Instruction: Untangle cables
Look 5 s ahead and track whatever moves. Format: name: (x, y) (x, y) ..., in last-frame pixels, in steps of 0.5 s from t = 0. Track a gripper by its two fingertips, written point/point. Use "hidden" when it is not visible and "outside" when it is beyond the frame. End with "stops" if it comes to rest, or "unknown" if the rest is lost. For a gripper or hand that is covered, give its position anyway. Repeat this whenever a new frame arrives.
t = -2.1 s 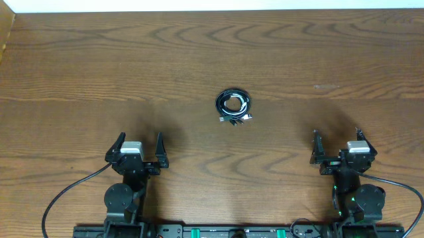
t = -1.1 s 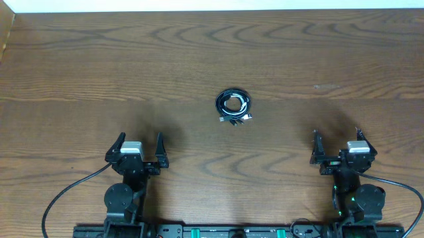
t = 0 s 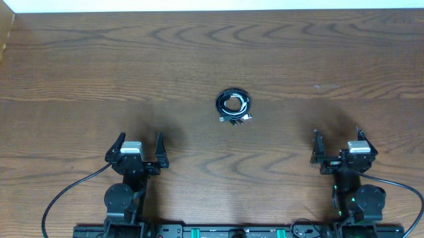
white cable: (235, 107) (235, 107) (235, 107) (235, 107) (235, 107) (235, 107) (235, 107) (232, 107) (230, 107) (229, 104) (231, 97)
long black cable: (233, 105) (233, 105) (233, 105) (233, 105) (233, 105) (233, 105) (233, 105) (231, 105) (229, 104) (229, 101) (235, 93)
short black cable: (233, 106) (233, 106) (233, 106) (233, 106) (233, 106) (233, 106) (233, 106) (231, 106) (229, 106) (228, 103) (233, 96)
robot's left gripper: (126, 133)/(161, 134) (140, 127)/(174, 135) (140, 106)/(179, 122) (170, 88)/(199, 98) (165, 103)/(195, 101) (167, 105)/(196, 102) (167, 108)/(196, 104) (173, 104)/(201, 97) (183, 102)/(211, 97) (185, 104)/(212, 98) (188, 104)/(216, 98)
robot's right gripper: (318, 132)/(356, 130) (315, 129)/(357, 120) (319, 123)/(367, 105) (285, 96)/(311, 74) (255, 98)/(280, 92) (244, 94)/(267, 93) (240, 99)/(249, 99) (241, 99)/(249, 99) (242, 101)/(243, 101) (238, 97)/(238, 97) (236, 76)/(236, 76)

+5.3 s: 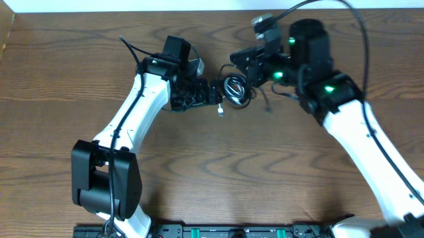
white cable: (233, 93) (228, 91) (224, 91) (223, 92) (229, 94) (260, 105) (262, 109) (252, 102) (250, 99) (247, 109) (248, 111)
long black cable: (239, 88) (231, 84) (229, 83) (227, 83) (228, 81) (239, 73) (243, 68) (249, 64) (257, 63) (252, 66) (252, 66)
short black cable: (237, 91) (232, 91) (228, 91) (226, 91) (229, 95) (251, 114) (251, 122) (243, 116) (243, 111) (243, 120) (243, 120)
robot's left gripper: (195, 103)/(222, 99) (195, 102)/(222, 97) (180, 101)/(208, 94) (172, 105)/(201, 96) (172, 105)/(201, 96) (172, 105)/(201, 96) (171, 107)/(200, 98) (171, 107)/(200, 98) (190, 105)/(217, 100) (211, 105)/(236, 101) (208, 111)/(236, 104)
robot's right gripper: (231, 57)/(231, 57) (259, 30)/(262, 28) (234, 67)/(259, 64) (225, 84)/(237, 85) (227, 86)/(227, 86) (250, 27)/(250, 27) outside outside outside outside outside

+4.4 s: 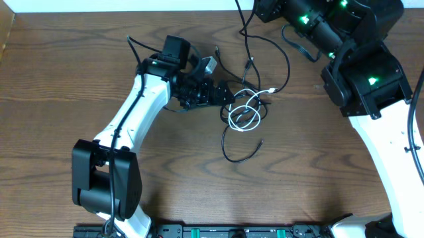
white cable: (247, 109) (248, 111) (250, 115) (247, 121) (213, 106) (182, 109) (164, 114) (187, 111) (192, 117) (185, 122) (185, 122)
long black cable: (252, 65) (252, 66) (252, 67) (262, 75) (273, 90) (258, 107) (245, 122) (257, 130) (253, 134) (245, 134) (245, 134)
short black cable: (243, 120) (243, 120) (244, 122) (240, 125) (204, 119) (194, 118) (194, 120) (209, 123) (217, 125) stops
robot's left gripper: (211, 101)/(235, 99) (209, 113)/(237, 107) (219, 120)/(246, 117) (232, 120)/(233, 120) (200, 71)/(201, 71) (147, 83)/(149, 82) (177, 77)/(179, 77) (210, 67)/(211, 68) (216, 67)/(224, 68) (183, 75)/(197, 73) (184, 72)/(206, 75)
robot's right gripper: outside outside outside outside (344, 19)/(344, 19) (402, 23)/(402, 23) (370, 19)/(389, 29) (302, 36)/(333, 40) (246, 56)/(273, 55) (235, 60)/(263, 57) (236, 62)/(264, 60)

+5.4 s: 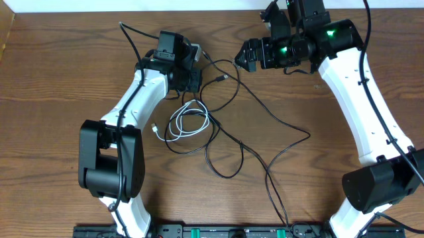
white cable: (185, 122) (196, 113) (200, 104) (193, 107) (183, 118) (181, 125) (182, 126) (182, 126) (182, 126) (222, 109) (234, 106)
long black cable: (245, 134) (229, 106) (214, 88) (206, 89) (200, 91) (201, 93) (204, 94) (203, 94) (203, 95) (195, 72) (182, 73)
short black cable: (217, 125) (222, 127) (223, 129) (221, 130) (219, 131) (216, 131) (216, 132) (216, 132) (216, 132) (234, 127) (238, 125)
robot's left gripper: (197, 81)/(200, 82) (209, 29)/(210, 29) outside outside outside outside outside outside outside outside outside
robot's right gripper: (236, 60)/(265, 58) (247, 65)/(278, 63) (242, 81)/(271, 77) (217, 99)/(240, 92) (212, 121)/(212, 121) (271, 107)/(271, 107) (200, 93)/(218, 79) (179, 110)/(194, 93) (176, 99)/(176, 99) (248, 79)/(248, 79) (274, 84)/(274, 84)

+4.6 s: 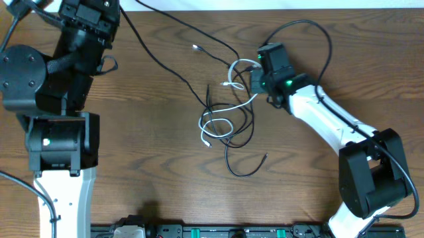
white cable: (230, 106) (235, 107) (240, 108) stops
long black cable: (193, 67) (179, 74) (165, 81) (175, 90) (178, 91) (173, 90) (169, 91) stops
robot's left gripper: outside outside outside outside (62, 33)/(73, 25) (88, 77)/(114, 58) (141, 108)/(166, 97) (146, 123)/(171, 113) (172, 133)/(198, 135) (176, 131)/(195, 135) (185, 138)/(186, 138)
robot's right gripper: (260, 76)/(260, 76) (278, 85)/(278, 85) (283, 89)/(283, 89) (269, 89)/(292, 97) (265, 89)/(294, 98) (261, 94)/(291, 101) (268, 73)/(301, 78) (278, 70)/(313, 76) stops

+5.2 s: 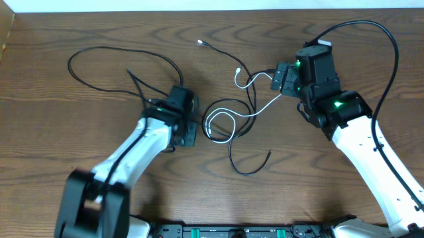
white cable: (240, 108) (240, 100) (235, 102) (230, 103) (246, 98) (246, 101) (244, 104) (243, 105) stops
long black cable: (166, 91) (199, 84) (198, 79) (197, 73) (169, 69) (135, 74) (139, 90) (145, 94) stops
short black cable: (238, 124) (234, 122) (232, 124) (230, 125) (228, 125) (224, 125) (223, 128) stops
robot's left gripper: (185, 135)/(186, 135) (206, 58)/(207, 59) (201, 14)/(202, 14) outside outside outside outside outside outside outside outside
robot's right gripper: (278, 69)/(312, 75) (263, 81)/(296, 84) (245, 91)/(275, 91) (227, 104)/(254, 102) (263, 108)/(292, 113) (283, 99)/(311, 109) (263, 77)/(288, 80) (181, 84)/(199, 51) (135, 124)/(144, 86) (179, 83)/(196, 57) (151, 134)/(152, 98)

